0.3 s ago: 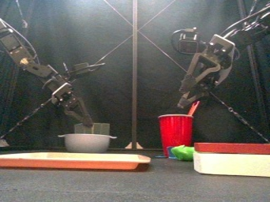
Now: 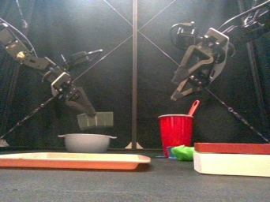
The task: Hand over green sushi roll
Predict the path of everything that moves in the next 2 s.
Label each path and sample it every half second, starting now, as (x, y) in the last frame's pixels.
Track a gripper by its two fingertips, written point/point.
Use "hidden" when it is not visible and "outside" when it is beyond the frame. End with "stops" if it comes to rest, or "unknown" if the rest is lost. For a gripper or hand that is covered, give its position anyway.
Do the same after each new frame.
green sushi roll: (95, 121) (109, 96) (125, 84) (139, 87) (145, 88)
robot's left gripper: (91, 106)/(90, 104) (102, 81)/(98, 76) (116, 76)/(113, 70) (128, 77)/(127, 71) (129, 78)/(128, 71)
robot's right gripper: (176, 79)/(176, 94) (162, 67)/(163, 84) (153, 66)/(154, 82) (148, 72)/(149, 88) (148, 76)/(149, 89)

